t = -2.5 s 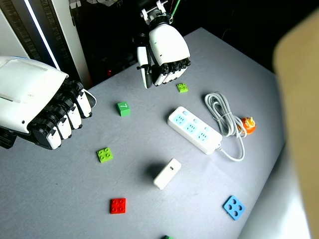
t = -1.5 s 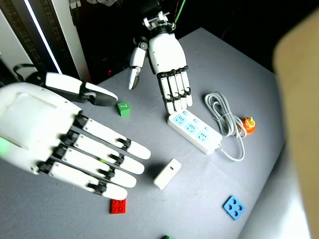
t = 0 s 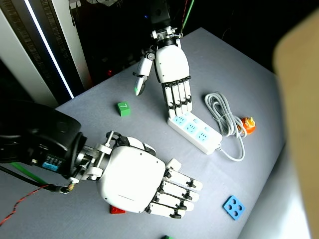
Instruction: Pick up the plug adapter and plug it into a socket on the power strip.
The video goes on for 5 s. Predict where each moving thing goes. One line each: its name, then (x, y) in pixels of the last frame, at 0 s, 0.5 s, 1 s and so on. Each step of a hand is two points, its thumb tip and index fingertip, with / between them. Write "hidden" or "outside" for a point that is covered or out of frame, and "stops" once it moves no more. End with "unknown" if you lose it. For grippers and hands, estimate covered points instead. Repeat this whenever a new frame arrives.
left robot hand: (155, 155)/(201, 187) (157, 152)/(202, 180) (159, 155)/(203, 181) (159, 160)/(203, 184) (157, 161)/(201, 183) (157, 164)/(200, 185) (159, 163)/(201, 183) (160, 163)/(202, 183) (161, 164)/(201, 184) (161, 164)/(190, 178) (161, 162)/(178, 170)

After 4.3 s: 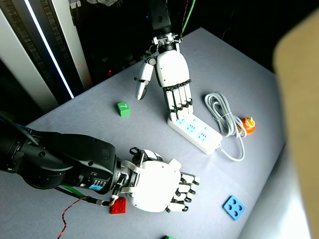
white plug adapter: (167, 174) (165, 174) hidden hidden (183, 151) (180, 145) (173, 170) (179, 153) (198, 140) (202, 138) (206, 137)
left robot hand: (161, 164)/(198, 181) (161, 165)/(178, 174) (160, 158)/(177, 165) (181, 137)/(200, 140) (184, 133)/(204, 136) (179, 128)/(199, 131) (160, 164)/(188, 162) (167, 146)/(195, 149) (188, 134)/(214, 135) (193, 133)/(217, 134) (198, 131)/(220, 134)

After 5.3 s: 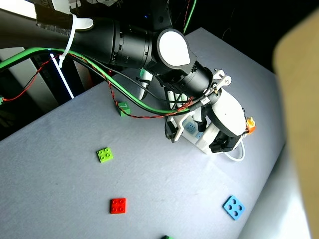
robot's right hand: (210, 137) (208, 136) (208, 137) (208, 135) (206, 134) (206, 133) (204, 133) (203, 134) stops

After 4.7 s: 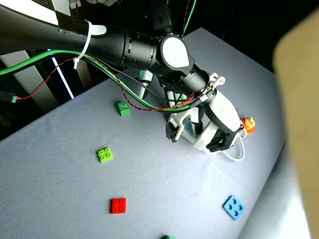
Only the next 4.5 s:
left robot hand: (198, 132)/(219, 132) (197, 129)/(222, 132) (196, 127)/(225, 131) (194, 119)/(233, 122) (192, 111)/(241, 114) (160, 107)/(206, 120) (128, 103)/(171, 126) (110, 102)/(146, 126) (101, 105)/(127, 122) (92, 107)/(108, 118)
right robot hand: (140, 100)/(174, 121) (140, 100)/(174, 121) (140, 100)/(174, 121) (141, 100)/(175, 122) (142, 100)/(176, 122) (153, 95)/(189, 114) (165, 90)/(201, 105) (171, 86)/(202, 97) (175, 84)/(195, 87) (178, 82)/(188, 78)

